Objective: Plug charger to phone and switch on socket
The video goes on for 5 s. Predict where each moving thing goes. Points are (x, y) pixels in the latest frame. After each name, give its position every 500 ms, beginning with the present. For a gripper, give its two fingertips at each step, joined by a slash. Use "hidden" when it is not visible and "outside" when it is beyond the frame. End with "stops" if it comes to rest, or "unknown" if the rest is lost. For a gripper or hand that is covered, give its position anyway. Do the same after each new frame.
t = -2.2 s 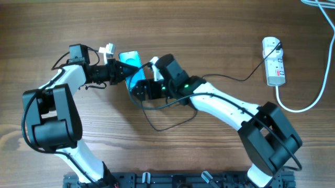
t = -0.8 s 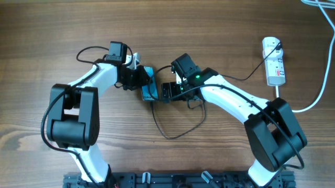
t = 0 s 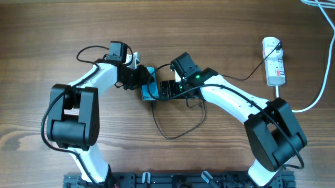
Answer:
robot's left gripper: (147, 83)/(154, 80) (146, 83)/(155, 79) (146, 82)/(154, 79) (146, 82)/(155, 78) (123, 82)/(139, 71) (110, 84)/(124, 69) stops
robot's right gripper: (161, 94)/(183, 92) (161, 94)/(183, 92) (161, 94)/(183, 92) (161, 94)/(183, 92) (159, 90)/(180, 88) (169, 80)/(193, 81) (256, 29)/(273, 47) (299, 40)/(312, 63) (292, 64)/(306, 84) (282, 63)/(295, 82) (282, 61)/(296, 80)

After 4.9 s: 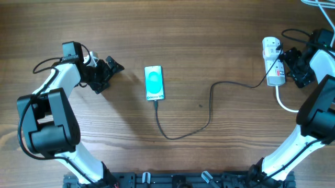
robot's right gripper: (282, 61)/(296, 81) (281, 60)/(296, 78) (281, 60)/(295, 78) (277, 62)/(293, 80) (289, 53)/(310, 71) (249, 49)/(273, 58) (215, 69)/(237, 76) (215, 75)/(236, 85) (215, 89)/(238, 96) (216, 102)/(240, 109) (188, 105)/(212, 104)

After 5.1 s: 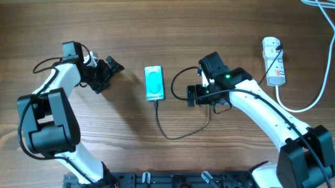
robot's right gripper: (189, 99)/(213, 98) (189, 86)/(214, 85) (189, 85)/(213, 84) (196, 72)/(223, 70) (204, 73)/(232, 70) (219, 87)/(243, 87) (221, 101)/(244, 96) (231, 100)/(259, 93) stops

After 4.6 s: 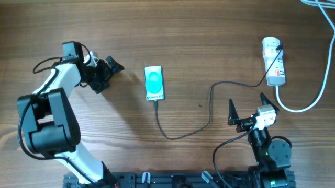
robot's left gripper: (110, 84)/(124, 68) (105, 75)/(120, 60) (78, 53)/(101, 47) (73, 82)/(104, 89) (92, 115)/(120, 120) (63, 95)/(98, 106) (80, 90)/(107, 93) (90, 101)/(115, 98) stops

